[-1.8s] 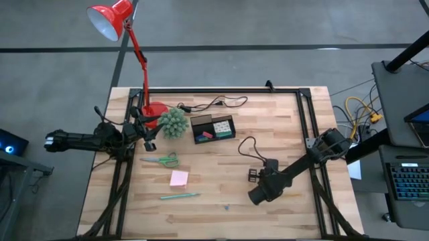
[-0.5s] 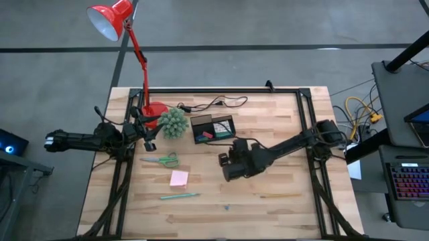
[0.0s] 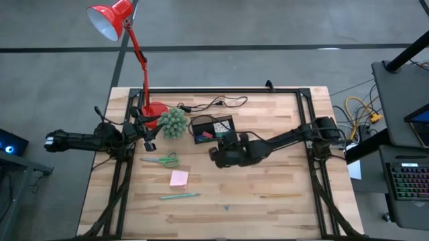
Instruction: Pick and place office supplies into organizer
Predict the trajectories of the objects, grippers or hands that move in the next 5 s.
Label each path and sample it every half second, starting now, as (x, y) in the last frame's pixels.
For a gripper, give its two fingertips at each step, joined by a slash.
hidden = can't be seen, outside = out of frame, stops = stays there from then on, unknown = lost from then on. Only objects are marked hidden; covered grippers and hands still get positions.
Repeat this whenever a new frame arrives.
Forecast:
robot's right gripper: (219, 139)/(220, 138) (212, 135)/(213, 134) (207, 134)/(208, 133) (202, 133)/(204, 132) (203, 133)/(204, 132) (202, 133)/(204, 132) stops

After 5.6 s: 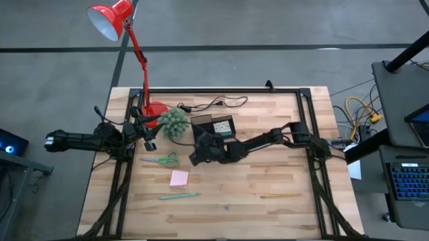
robot's right gripper: (194, 145)/(198, 142) (199, 156)/(203, 153) (206, 169)/(209, 165) (214, 180)/(217, 175) (219, 196)/(221, 190) (226, 208)/(224, 202) (230, 212)/(226, 208) (229, 211)/(225, 207) stops

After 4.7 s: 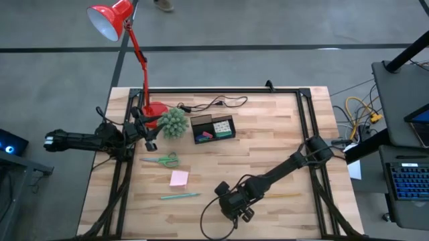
robot's right gripper: (230, 210)/(224, 204) (231, 211)/(224, 205) (231, 212)/(225, 206) (230, 211)/(225, 207) (229, 210)/(226, 208) (228, 209)/(227, 208) (229, 209)/(227, 208) (228, 209)/(227, 208) (226, 207)/(225, 205) (217, 198)/(215, 196) (210, 181)/(208, 179)

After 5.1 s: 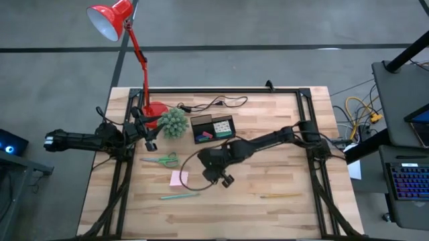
robot's right gripper: (209, 177)/(207, 175) (203, 153)/(202, 151) (203, 141)/(202, 139) (203, 136)/(203, 134) (204, 135)/(204, 134) (204, 135)/(204, 134) (204, 136)/(204, 133) (204, 138)/(204, 132) (214, 138)/(216, 133) (228, 150)/(230, 145) (233, 164)/(234, 159)

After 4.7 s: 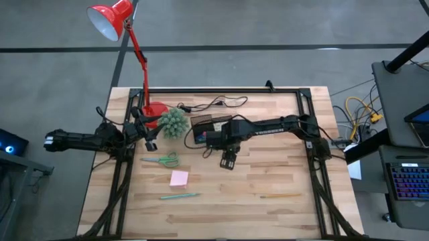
robot's right gripper: (230, 156)/(231, 150) (235, 171)/(236, 166) (245, 190)/(245, 185) (251, 201)/(251, 195) (260, 207)/(259, 201) (269, 197)/(269, 192) (269, 196)/(269, 191) (265, 201)/(264, 192) (266, 201)/(265, 193) (266, 197)/(266, 191) (265, 195)/(264, 191)

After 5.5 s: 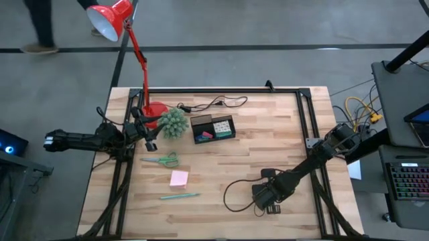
robot's right gripper: (265, 192)/(265, 192) (264, 193)/(264, 193) (264, 191)/(264, 191) (256, 185)/(256, 185) (235, 159)/(235, 159) (213, 134)/(213, 134) (206, 114)/(206, 114) (197, 104)/(197, 104) (197, 105)/(197, 105) stops

